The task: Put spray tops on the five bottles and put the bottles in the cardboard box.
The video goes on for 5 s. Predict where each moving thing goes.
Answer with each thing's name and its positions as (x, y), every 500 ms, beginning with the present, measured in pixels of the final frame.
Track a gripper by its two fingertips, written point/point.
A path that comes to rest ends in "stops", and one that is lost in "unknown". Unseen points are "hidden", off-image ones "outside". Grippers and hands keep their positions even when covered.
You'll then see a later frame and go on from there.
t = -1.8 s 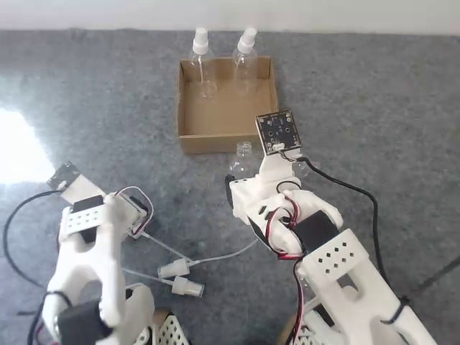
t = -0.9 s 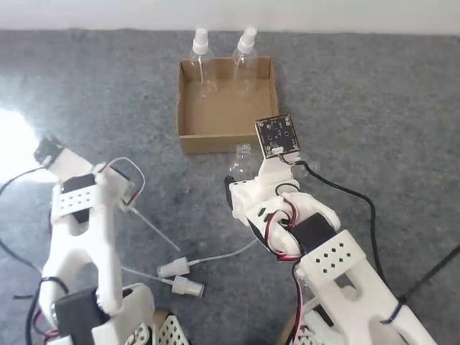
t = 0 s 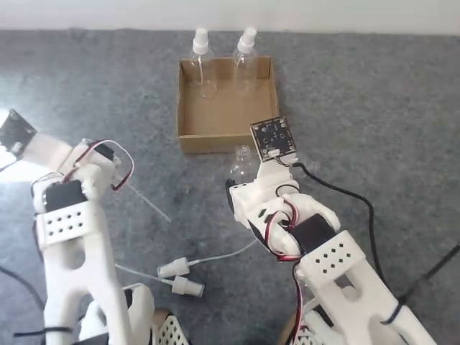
white spray top with tube: (124, 181) (115, 169) (103, 152) (88, 140) (84, 131) (90, 126) (100, 124) (106, 124) (137, 134) (159, 151) (176, 163)
clear plastic bottle: (246, 178) (236, 180) (226, 162) (213, 173) (205, 182) (200, 189) (197, 193) (197, 193) (196, 193) (197, 193) (202, 192)
left gripper: (99, 169)/(109, 157) (86, 153)/(96, 141) (66, 134)/(76, 117) (47, 120)/(57, 103) (42, 111)/(54, 94) (49, 107)/(62, 89) (60, 104)/(73, 86) (67, 104)/(80, 87) (106, 112)/(121, 97) (132, 125)/(148, 112) (153, 140)/(169, 130)
right gripper: (229, 179)/(260, 171) (218, 182)/(249, 171) (204, 164)/(237, 148) (192, 176)/(220, 152) (185, 188)/(210, 159) (182, 196)/(205, 167) (178, 200)/(201, 170) (178, 200)/(201, 170) (177, 201)/(199, 170) (178, 201)/(200, 170) (183, 201)/(205, 170)

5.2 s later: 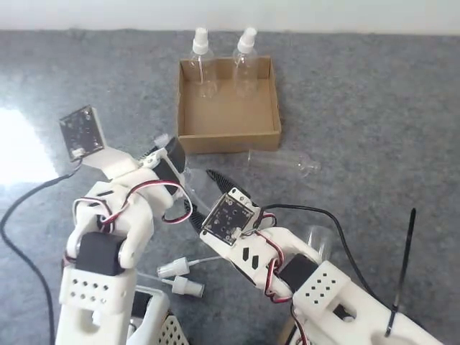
white spray top with tube: (182, 167) (191, 174) (196, 174) (199, 170) (201, 169) (202, 165) (205, 161) (208, 160) (217, 162) (219, 170) (223, 178)
clear plastic bottle: (203, 192) (208, 192) (214, 190) (216, 188) (217, 186) (217, 183) (218, 180) (221, 180) (222, 180) (219, 177) (216, 174)
left gripper: (160, 145)/(175, 136) (170, 160)/(193, 149) (177, 178)/(219, 160) (170, 177)/(214, 158) (136, 161)/(178, 139) (113, 153)/(153, 128) (127, 160)/(165, 134) (154, 167)/(191, 142) (162, 160)/(202, 144) (167, 161)/(210, 145) (176, 165)/(220, 152)
right gripper: (185, 201)/(207, 170) (189, 200)/(211, 170) (194, 196)/(217, 166) (197, 193)/(222, 164) (197, 190)/(222, 162) (196, 185)/(222, 159) (196, 182)/(224, 156) (198, 182)/(227, 155) (202, 180)/(231, 155) (201, 183)/(230, 157) (201, 188)/(229, 161)

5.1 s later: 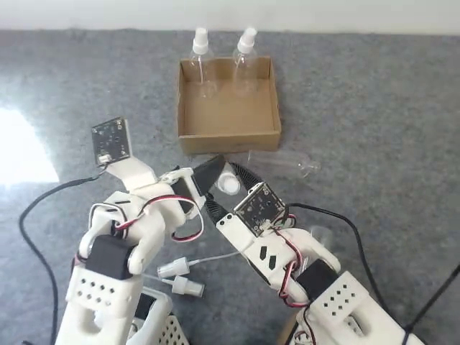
white spray top with tube: (224, 180) (220, 177) (222, 176) (235, 158) (239, 127) (236, 99) (235, 79) hidden hidden hidden hidden
clear plastic bottle: (215, 173) (210, 171) (213, 172) (227, 157) (232, 128) (232, 103) (234, 84) (229, 82) (230, 82) (228, 83) (226, 84)
left gripper: (178, 167)/(222, 155) (155, 169)/(196, 151) (135, 171)/(173, 148) (123, 169)/(159, 144) (115, 169)/(150, 142) (109, 171)/(142, 140) stops
right gripper: (201, 189)/(229, 162) (200, 187)/(229, 160) (203, 187)/(233, 160) (214, 166)/(247, 142) (217, 135)/(251, 116) (215, 108)/(248, 94) (217, 88)/(249, 77) (213, 88)/(244, 76) (214, 89)/(245, 78) (212, 92)/(243, 81) (209, 92)/(241, 81)

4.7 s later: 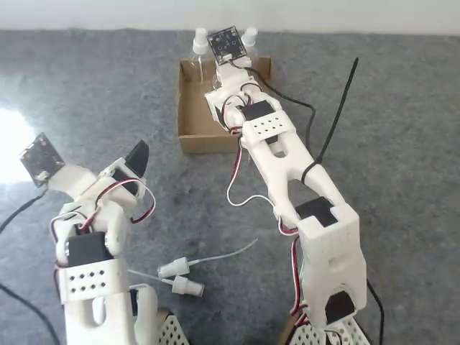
right gripper: (210, 93)/(241, 83) (209, 91)/(241, 80) (210, 91)/(241, 80) (210, 91)/(242, 80) (210, 91)/(242, 80) (211, 90)/(242, 80) (212, 94)/(243, 84) (212, 102)/(245, 94) (212, 111)/(248, 102) (215, 115)/(252, 106) (224, 121)/(260, 112)

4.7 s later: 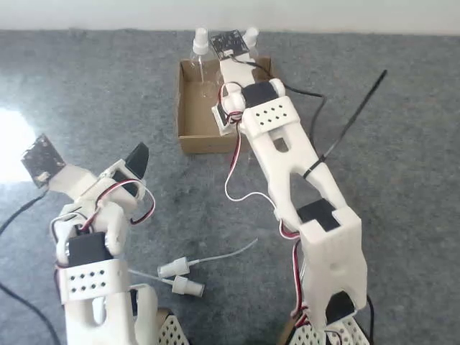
right gripper: (217, 116)/(253, 107) (228, 124)/(265, 115) (239, 131)/(277, 123) (247, 139)/(285, 131) (252, 145)/(289, 140) (257, 152)/(294, 148) (270, 170)/(299, 167) (283, 176)/(312, 174) (289, 168)/(320, 172) (291, 160)/(321, 171) (291, 158)/(321, 169)

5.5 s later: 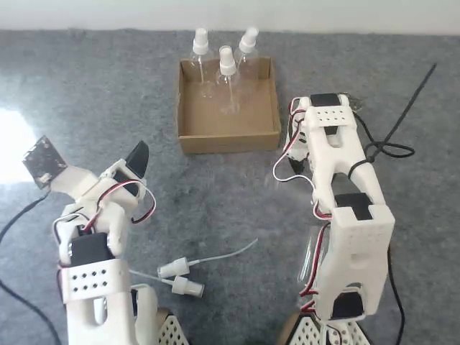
clear plastic bottle: (281, 186) (277, 211) (277, 211) (277, 211) (277, 211) (278, 211) (279, 210) (281, 209) (279, 209) (277, 209) (274, 213)
right gripper: (299, 175)/(330, 182) (302, 178)/(334, 187) (289, 180)/(321, 181) (276, 203)/(308, 201) (272, 205)/(303, 203) (270, 203)/(301, 201) (271, 207)/(300, 205) (272, 211)/(299, 208) (268, 206)/(295, 203) (263, 199)/(291, 196) (254, 206)/(280, 196)

